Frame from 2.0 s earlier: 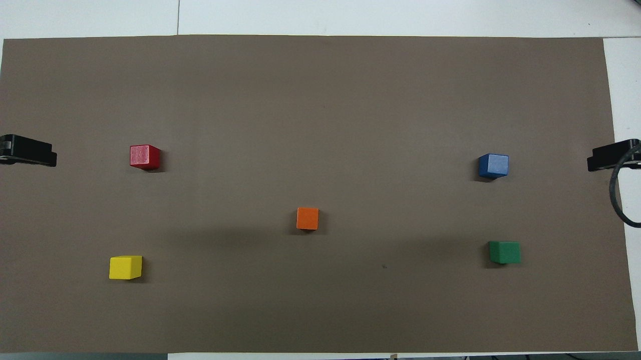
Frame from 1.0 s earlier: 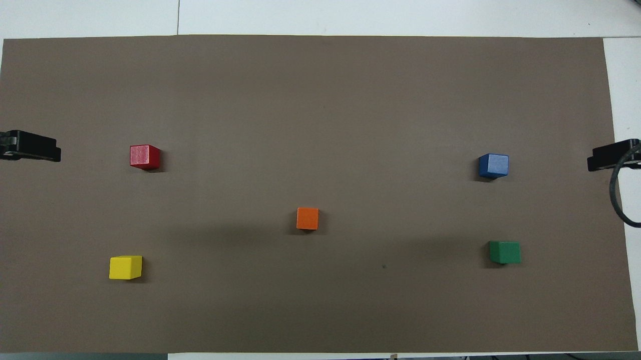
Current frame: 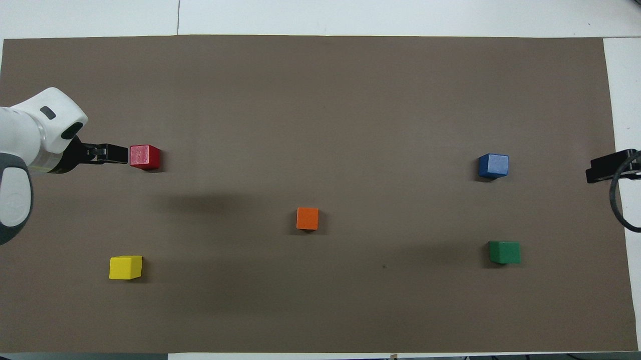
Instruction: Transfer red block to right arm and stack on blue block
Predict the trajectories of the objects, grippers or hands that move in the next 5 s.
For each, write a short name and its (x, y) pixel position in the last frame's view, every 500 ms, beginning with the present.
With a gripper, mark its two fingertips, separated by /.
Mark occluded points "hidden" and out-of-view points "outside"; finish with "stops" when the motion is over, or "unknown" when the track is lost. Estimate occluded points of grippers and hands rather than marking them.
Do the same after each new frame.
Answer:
red block: (144, 157) (144, 157) (144, 157) (148, 156) (152, 153) (151, 175) (222, 207) (286, 162) (326, 164) (337, 159) (348, 166)
robot's left gripper: (135, 157)/(93, 157) (150, 148)/(111, 149) (159, 157)/(123, 158) (161, 159)/(140, 161) (163, 153)/(146, 164) (172, 189)/(157, 213) (240, 189)/(239, 221) (297, 142)/(313, 168) (323, 148)/(339, 172) (335, 144)/(350, 167) (349, 151)/(362, 175)
robot's right gripper: outside/(592, 184) (621, 179)/(602, 191) (555, 172)/(569, 182) (492, 147)/(529, 147) (396, 154)/(431, 142) (358, 184)/(387, 169) (348, 183)/(377, 168) (345, 182)/(373, 167) (344, 181)/(370, 166) (339, 183)/(363, 168) (336, 184)/(359, 168)

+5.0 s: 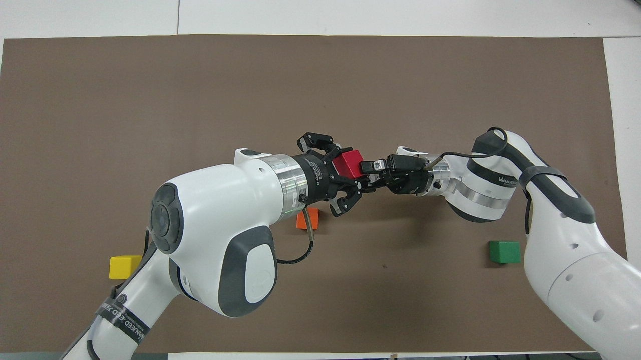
red block: (348, 166) (353, 174) (354, 178) (354, 178) (354, 180) (351, 182) (346, 183) (337, 177) (335, 193) (391, 206) (480, 193)
robot's left gripper: (349, 150)/(362, 175) (354, 159)/(366, 183) (353, 163)/(363, 188) (353, 163)/(363, 188) (350, 160)/(362, 192) (347, 159)/(363, 202) (318, 149)/(335, 198) (267, 151)/(275, 203) (166, 141)/(161, 193) (111, 145)/(93, 190) (87, 157)/(48, 190)
robot's right gripper: (336, 183)/(360, 168) (333, 184)/(355, 168) (333, 180)/(348, 169) (333, 180)/(348, 169) (332, 176)/(345, 166) (331, 175)/(342, 165) (326, 176)/(337, 166) (321, 170)/(329, 156) (320, 189)/(314, 168) (403, 211)/(383, 198) (527, 169)/(501, 167)

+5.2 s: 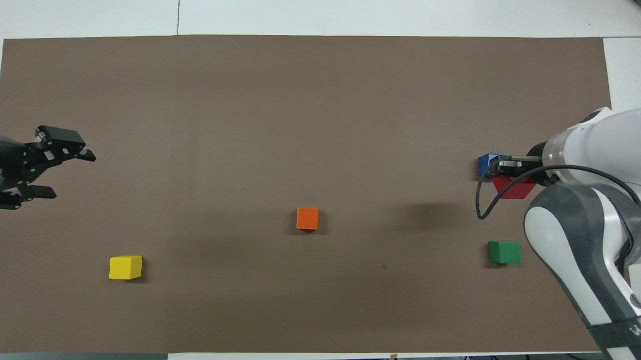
red block: (514, 183) (539, 140) (525, 145) (517, 155) (515, 158) (513, 157) (508, 154) (502, 155) (499, 157) stops
robot's left gripper: (83, 159)/(40, 188) (83, 163)/(33, 186) (84, 167)/(27, 179) (83, 161)/(27, 172) (86, 164)/(29, 175) (90, 165)/(33, 175) stops
robot's right gripper: (555, 149)/(527, 151) (552, 125)/(525, 129) (535, 133)/(510, 133) (525, 143)/(501, 143) (523, 148)/(500, 147) (519, 145)/(497, 144) (517, 144)/(495, 141) (509, 144)/(487, 141) (509, 146)/(487, 143) (511, 149)/(489, 145) (509, 152)/(487, 148)

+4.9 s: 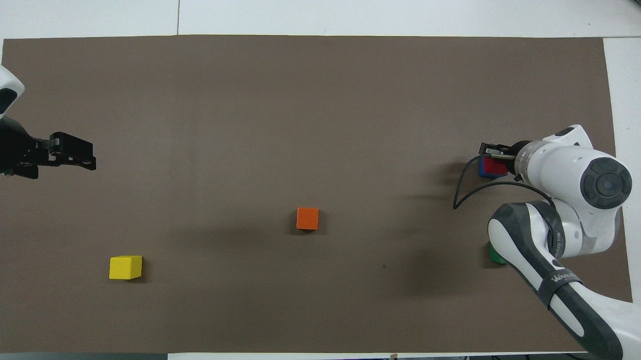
robot's right gripper: (509, 151)/(487, 147) (513, 155)/(491, 151) (525, 156)/(502, 151) (523, 149)/(500, 145) (521, 146)/(498, 142) (519, 146)/(496, 143) (518, 147)/(496, 143) (517, 148)/(494, 145) (517, 148)/(494, 145) (522, 150)/(491, 144) (527, 152)/(489, 145)

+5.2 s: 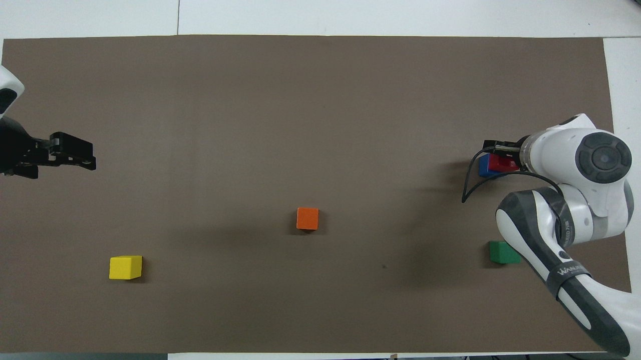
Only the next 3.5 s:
robot's right gripper: (532, 153)/(493, 147) (556, 156)/(513, 151) (588, 170)/(538, 170) (619, 178)/(564, 184) (627, 170)/(571, 175) (616, 171)/(563, 174) (617, 169)/(563, 171) unknown

